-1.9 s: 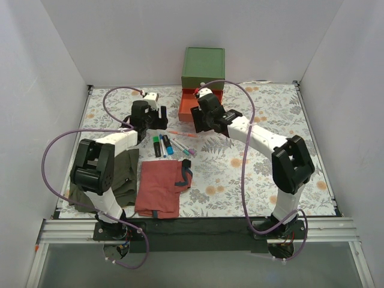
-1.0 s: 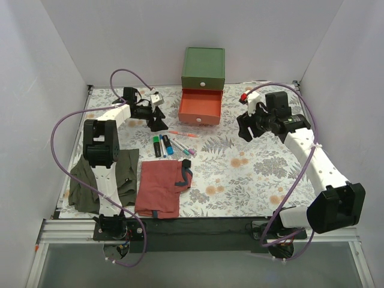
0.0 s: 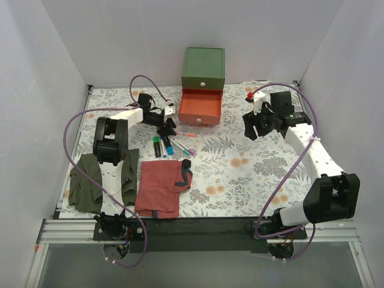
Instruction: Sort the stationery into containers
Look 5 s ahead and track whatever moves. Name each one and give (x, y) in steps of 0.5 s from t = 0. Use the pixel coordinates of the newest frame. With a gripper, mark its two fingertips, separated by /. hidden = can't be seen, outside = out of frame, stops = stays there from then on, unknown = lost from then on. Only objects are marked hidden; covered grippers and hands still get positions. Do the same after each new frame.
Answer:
orange pen: (183, 134) (183, 134) (179, 127) (187, 100) (202, 98) hidden hidden hidden hidden hidden hidden
robot's left gripper: (176, 127)/(176, 134) (177, 132)/(177, 134) (168, 128)/(167, 130) (174, 98)/(174, 100) (193, 98)/(193, 100) (193, 91)/(194, 102) (181, 99)/(179, 109) (179, 145)/(176, 151) (181, 149)/(179, 154) (183, 147)/(180, 152) (183, 148)/(181, 151)
robot's right gripper: (245, 134)/(257, 127) (247, 134)/(259, 127) (248, 133)/(260, 126) (249, 133)/(261, 126) (251, 134)/(263, 128) (254, 137)/(267, 131) (254, 137)/(266, 131) (254, 140)/(266, 134) (254, 140)/(265, 134) stops

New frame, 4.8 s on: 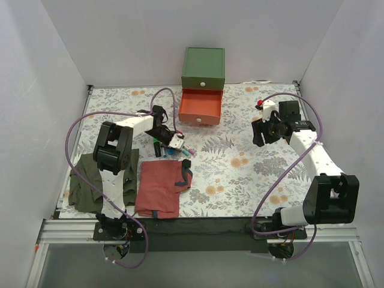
white pen with teal cap: (179, 147) (176, 150) (173, 152) (172, 151) hidden hidden hidden (202, 106) stops
robot's left gripper: (183, 147)/(181, 151) (180, 150)/(177, 154) (179, 153)/(174, 159) (176, 156)/(175, 157) (182, 122)/(181, 124) (196, 96)/(195, 99) (207, 95)/(206, 101) (201, 90)/(201, 98) (177, 126)/(174, 135) (183, 144)/(178, 150) (187, 143)/(183, 148)
robot's right gripper: (254, 142)/(265, 136) (253, 143)/(265, 137) (254, 144)/(265, 138) (254, 144)/(265, 138) (254, 145)/(266, 139) (255, 148)/(267, 142) (256, 148)/(267, 143) (256, 148)/(268, 143) (255, 149)/(266, 144) stops

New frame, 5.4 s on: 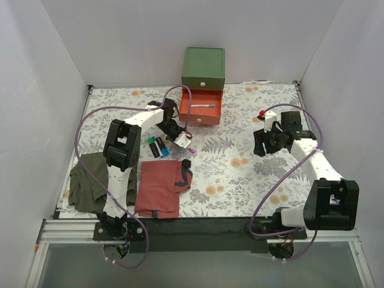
white pen with pink cap: (185, 146) (185, 145) (188, 139) (201, 107) hidden hidden hidden hidden hidden hidden hidden
white pen with blue cap: (158, 147) (158, 147) (158, 147) (158, 147) (158, 147) (158, 147) (158, 149) (163, 148) (168, 148) stops
black highlighter with blue cap: (162, 146) (162, 146) (162, 146) (162, 146) (162, 146) (162, 146) (163, 146) (167, 146) (171, 145) stops
robot's left gripper: (187, 143)/(183, 147) (186, 146)/(183, 149) (189, 139)/(187, 142) (203, 104)/(201, 108) (206, 101)/(205, 111) (162, 86)/(163, 88) (154, 139)/(155, 140) (158, 146)/(158, 148) (166, 142)/(169, 151) (163, 138)/(165, 145) (172, 141)/(172, 143)

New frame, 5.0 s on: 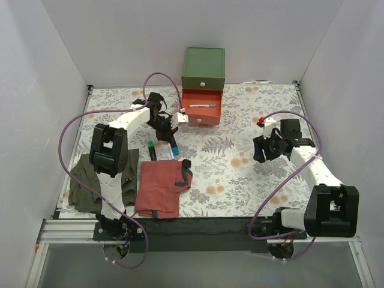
white pen with blue cap: (170, 149) (170, 149) (170, 149) (170, 149) (170, 149) (170, 149) (167, 144) (164, 100) (182, 100) hidden (202, 115)
black highlighter with green cap: (152, 151) (152, 151) (152, 151) (152, 151) (152, 151) (152, 151) (151, 151) (144, 151) stops
black highlighter with blue cap: (173, 145) (175, 145) (177, 143) (179, 142) stops
robot's left gripper: (172, 141)/(172, 143) (173, 147)/(174, 148) (175, 142)/(178, 148) (173, 134)/(179, 135) (164, 152)/(172, 153) (165, 153)/(173, 153) (165, 152)/(167, 152) (154, 105)/(157, 106) (183, 101)/(184, 104) (189, 99)/(189, 102) (197, 95)/(197, 104)

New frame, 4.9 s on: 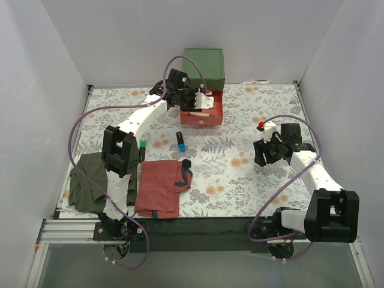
red drawer: (202, 108) (202, 108) (202, 108) (203, 103) (202, 88) (203, 85) (203, 85) (205, 85) (208, 86) (212, 87) (216, 88)
green-topped drawer cabinet: (203, 79) (203, 79) (203, 79) (203, 79) (203, 79) (203, 79) (203, 79) (205, 79) (209, 80) (213, 81) (216, 82)
robot's left gripper: (197, 99)/(196, 107) (163, 69)/(172, 78) (141, 95)/(143, 95) (146, 98)/(148, 97) (150, 99)/(151, 99) (153, 99)/(158, 97) (167, 90)/(168, 89) (183, 92)/(184, 92) (187, 101)/(188, 101) (196, 106)/(197, 106) (193, 100)/(205, 101)
robot's right gripper: (255, 160)/(266, 155) (248, 147)/(254, 143) (218, 127)/(218, 127) (211, 116)/(211, 116) (207, 96)/(207, 96) (211, 104)/(214, 101) (240, 92)/(241, 92) (226, 90)/(227, 90) (226, 99)/(227, 99) (235, 101)/(235, 101) (236, 100)/(244, 100)

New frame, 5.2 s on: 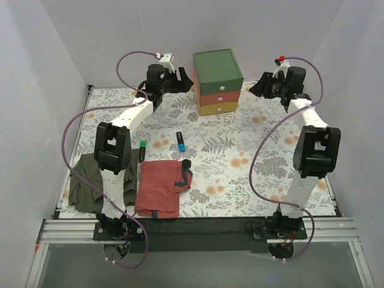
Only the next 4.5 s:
red drawer: (217, 88) (215, 89) (208, 89) (208, 102) (213, 124) (215, 135) (213, 136) (215, 133) (219, 128) (221, 126)
green-topped drawer cabinet: (217, 82) (215, 82) (208, 83) (208, 95) (214, 116) (215, 127) (214, 128) (216, 125) (221, 120) (223, 118)
robot's left gripper: (180, 83)/(193, 83) (179, 84)/(183, 83) (184, 87)/(187, 87) (188, 100)/(189, 100) (192, 118)/(193, 118) (166, 97)/(168, 97) (173, 112)/(175, 112) (191, 134)/(192, 134) (192, 126)/(195, 126) (184, 75)/(185, 75)
robot's right gripper: (249, 90)/(256, 90) (242, 78)/(249, 78) (224, 85)/(231, 85) (225, 98)/(231, 98) (232, 116)/(238, 117) (239, 142)/(249, 141) (238, 163)/(244, 161) (230, 163)/(236, 161) (238, 149)/(246, 148) (232, 165)/(242, 163)

